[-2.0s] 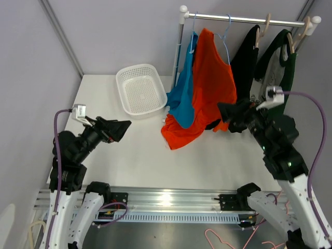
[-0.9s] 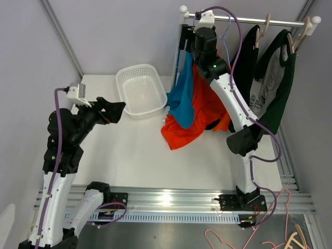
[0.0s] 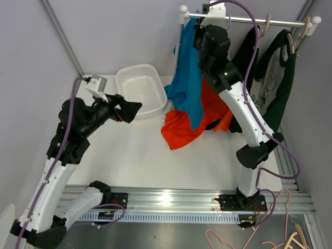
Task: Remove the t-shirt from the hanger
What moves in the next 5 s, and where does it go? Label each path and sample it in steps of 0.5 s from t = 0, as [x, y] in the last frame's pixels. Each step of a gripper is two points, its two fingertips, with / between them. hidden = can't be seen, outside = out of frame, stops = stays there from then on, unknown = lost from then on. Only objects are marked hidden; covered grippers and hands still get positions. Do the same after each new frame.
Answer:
teal t-shirt: [188, 77] [185, 101] [183, 110] [183, 125] [176, 125] [162, 105] [148, 80] [125, 72] [109, 104] [135, 94] [137, 71]
orange t-shirt: [204, 97] [203, 98] [206, 98] [209, 100] [204, 107] [194, 116] [193, 106] [193, 106] [193, 106] [192, 107] [190, 108]
blue wire hanger: [196, 46] [195, 77] [197, 91] [207, 79] [215, 92] [209, 111] [220, 116] [215, 111] [211, 108] [208, 98] [204, 81]
blue wire hanger: [223, 52] [223, 53] [222, 53] [222, 53] [218, 53] [208, 52] stops
robot's left gripper: [124, 98]/[141, 103] [163, 127]/[178, 145] [189, 124]/[189, 124] [182, 149]/[182, 149] [178, 156]/[178, 156] [160, 74]/[160, 74] [144, 38]/[144, 38] [111, 18]/[111, 18] [97, 4]/[97, 4] [132, 4]/[132, 4] [127, 26]/[127, 26]
robot's right gripper: [202, 28]/[202, 28] [211, 58]/[211, 58] [201, 70]/[201, 70] [207, 66]/[207, 66] [216, 72]/[216, 72] [205, 90]/[205, 90] [217, 97]/[217, 97] [212, 91]/[212, 91] [207, 89]/[207, 89] [205, 85]/[205, 85] [202, 62]/[202, 62]

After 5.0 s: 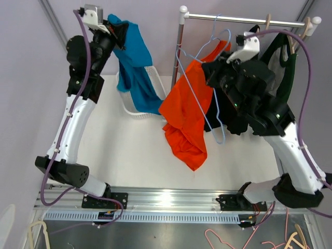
teal t-shirt: [136, 70] [138, 97] [141, 101] stops
orange t-shirt: [190, 108] [192, 115] [193, 118] [194, 116] [194, 118] [194, 120] [193, 120] [193, 119] [193, 116] [197, 102] [201, 98]
blue wire hanger: [204, 81] [194, 81] [206, 79] [207, 60] [202, 49] [196, 49] [191, 50] [190, 48] [188, 47] [190, 48] [191, 49]
robot's left gripper: [127, 23]/[127, 23] [138, 64]/[138, 64] [136, 84]/[149, 77] [129, 86]/[145, 79] [133, 107]/[150, 104] [134, 114]/[151, 111] [137, 115]/[154, 113] [137, 116]/[155, 114] [136, 115]/[154, 114] [138, 114]/[156, 114] [165, 114]/[182, 126]
robot's right gripper: [204, 64]/[204, 64] [194, 60]/[194, 60] [211, 56]/[211, 56] [209, 41]/[209, 41] [199, 32]/[199, 32] [191, 35]/[191, 35] [187, 40]/[200, 39] [208, 36]/[219, 38] [211, 48]/[212, 48] [208, 43]/[208, 43] [220, 45]/[220, 45]

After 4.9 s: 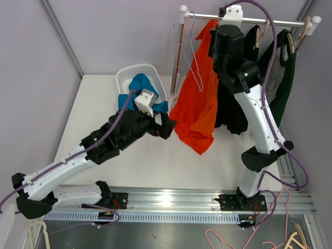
orange t-shirt: [201, 93] [201, 117] [199, 116] [200, 125] [199, 128] [193, 130] [151, 109] [130, 93] [139, 72] [135, 65] [137, 86]
blue wire hanger: [191, 50] [191, 47] [192, 48] [190, 50] [189, 48] [188, 47] [188, 48] [189, 48] [189, 48] [187, 47] [184, 46]
blue wire hanger: hidden [226, 83] [223, 85] [228, 84] [222, 90] [228, 110] [230, 104] [228, 88] [224, 71] [217, 52] [209, 47]
robot's left gripper: [158, 113]/[176, 122] [184, 133]/[197, 153] [206, 138]/[215, 151] [204, 155]/[204, 155] [202, 150]/[202, 150] [190, 125]/[190, 125] [138, 48]/[138, 48] [134, 20]/[134, 20] outside outside [141, 68]/[141, 68]
robot's right gripper: [218, 41]/[218, 41] [225, 72]/[225, 72] [219, 75]/[219, 75] [231, 69]/[231, 69] [230, 75]/[230, 75] [229, 110]/[229, 110] [228, 97]/[228, 97] [228, 78]/[228, 78] [224, 63]/[224, 63] [219, 38]/[219, 38] [205, 46]/[205, 46]

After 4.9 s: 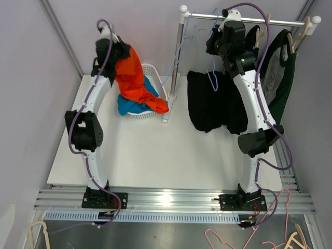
orange t-shirt: [136, 85] [141, 90] stops
black t-shirt: [226, 90] [226, 90] [226, 90] [226, 90] [227, 90] [226, 89] [225, 87] [224, 88] [224, 88] [222, 88] [218, 98]
blue wire hanger: [183, 46] [187, 49] [193, 50] [190, 48] stops
blue wire hanger: [210, 46] [209, 49] [209, 51] [206, 52] [205, 51] [206, 50] [204, 47] [204, 46] [206, 46] [204, 48] [206, 51]
beige plastic hanger: [252, 53] [252, 53] [252, 53] [252, 53] [253, 53] [253, 52] [253, 50] hidden hidden [240, 54] [243, 66]
robot's left gripper: [130, 46]/[130, 46] [145, 89]/[149, 87] [133, 84]/[148, 76] [146, 80]/[166, 79] [165, 100]/[184, 105] [163, 105]/[183, 112] [162, 106]/[182, 113] [165, 108]/[184, 115] [166, 108]/[185, 115] [182, 116]/[199, 130] [200, 133]/[215, 153]
robot's right gripper: [208, 43]/[208, 43] [202, 47]/[202, 47] [207, 42]/[217, 43] [244, 42]/[260, 47] [256, 45]/[269, 48] [266, 39]/[269, 39] [257, 40]/[266, 42] [254, 38]/[263, 40] [255, 39]/[255, 39] [243, 35]/[243, 35] [251, 54]/[251, 54]

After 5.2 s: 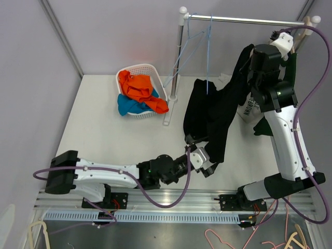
black t-shirt: [217, 107] [214, 112] [208, 131] [212, 129] [210, 129] [198, 137] [183, 132] [160, 109] [111, 123] [143, 83] [127, 65]
beige plastic hanger: [247, 78] [244, 86] [247, 80] [250, 83] [250, 111] [241, 123] [244, 145] [236, 117] [235, 70] [231, 49] [231, 51]
robot's left gripper: [209, 137]/[223, 158] [224, 131]/[224, 131] [207, 168]/[207, 168] [205, 156]/[205, 156] [190, 123]/[190, 123] [183, 133]/[183, 133] [164, 114]/[164, 114] [144, 75]/[144, 75] [119, 50]/[119, 50] outside outside
robot's right gripper: [250, 63]/[251, 63] [245, 73]/[245, 73] [253, 68]/[253, 69] [249, 68]/[249, 68] [244, 90]/[244, 90] [233, 101]/[233, 101] [240, 128]/[240, 128] [236, 102]/[237, 102] [237, 55]/[237, 55] [231, 32]/[232, 32] [231, 35]/[232, 35]

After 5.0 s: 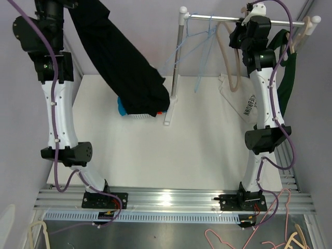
black t-shirt: [126, 63] [131, 94] [138, 99] [133, 101] [131, 102] [130, 103] [130, 103] [130, 103] [131, 96] [139, 99] [137, 99]
blue wire hanger: [185, 46] [193, 52] [198, 52] [198, 52] [195, 52] stops
beige plastic hanger: [231, 51] [214, 53] [213, 54] [212, 55] [214, 54] [215, 54] [215, 54] [213, 54] [213, 53] [211, 53] [210, 53]
robot's left gripper: outside [131, 49]/[131, 49] [150, 82]/[150, 82] [141, 88]/[154, 82] [120, 78]/[135, 69] [122, 106]/[133, 93] [127, 115]/[135, 105] [131, 107]/[131, 107] [135, 61]/[135, 61] [143, 95]/[148, 90] [136, 78]/[152, 71]
robot's right gripper: [231, 36]/[231, 36] [213, 40]/[214, 40] [210, 41]/[211, 41] [207, 43]/[209, 43] [205, 49]/[223, 49] [217, 46]/[238, 46] [235, 47]/[258, 49] [240, 55]/[264, 57] [261, 58]/[283, 65] [283, 47]/[307, 56] [288, 50]/[308, 59]

